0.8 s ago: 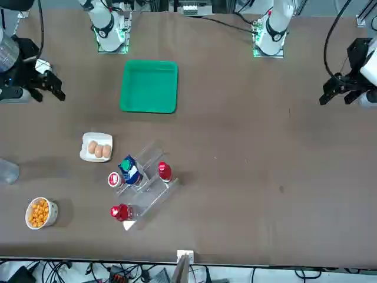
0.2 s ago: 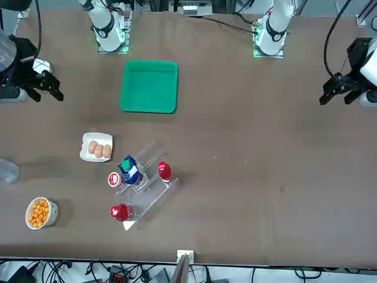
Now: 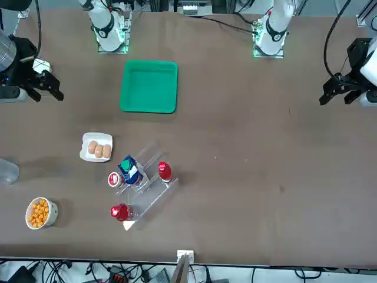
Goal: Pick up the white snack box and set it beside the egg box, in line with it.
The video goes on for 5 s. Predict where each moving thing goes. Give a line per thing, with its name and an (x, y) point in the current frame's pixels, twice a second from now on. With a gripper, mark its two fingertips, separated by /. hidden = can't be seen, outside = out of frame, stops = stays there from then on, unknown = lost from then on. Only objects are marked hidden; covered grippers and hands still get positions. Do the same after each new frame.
white snack box: (38, 71) (38, 71) (38, 71) (38, 71) (38, 71) (38, 71) (38, 71) (38, 71) (37, 71) (28, 73) (19, 92)
left gripper: (62, 100)/(38, 101) (62, 94)/(39, 95) (59, 87)/(39, 88) (47, 81)/(33, 82) (38, 82)/(28, 83) (44, 74)/(32, 71) (47, 76)/(36, 73) (51, 78)/(40, 75) (51, 79)/(41, 75) (40, 78)/(31, 75) (32, 96)/(23, 93)

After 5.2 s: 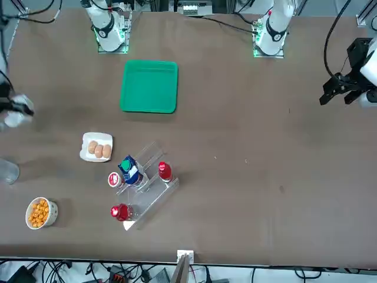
white snack box: (19, 111) (50, 139) (53, 144) (55, 147) stops
left gripper: (33, 114)/(23, 112) (65, 141)/(57, 143) (68, 149)/(60, 150) (70, 151)/(61, 153) (71, 150)/(62, 152) (72, 148)/(63, 150) (72, 149)/(62, 151) (64, 152)/(50, 151) (56, 134)/(39, 131) (45, 104)/(21, 107) (55, 104)/(31, 108)

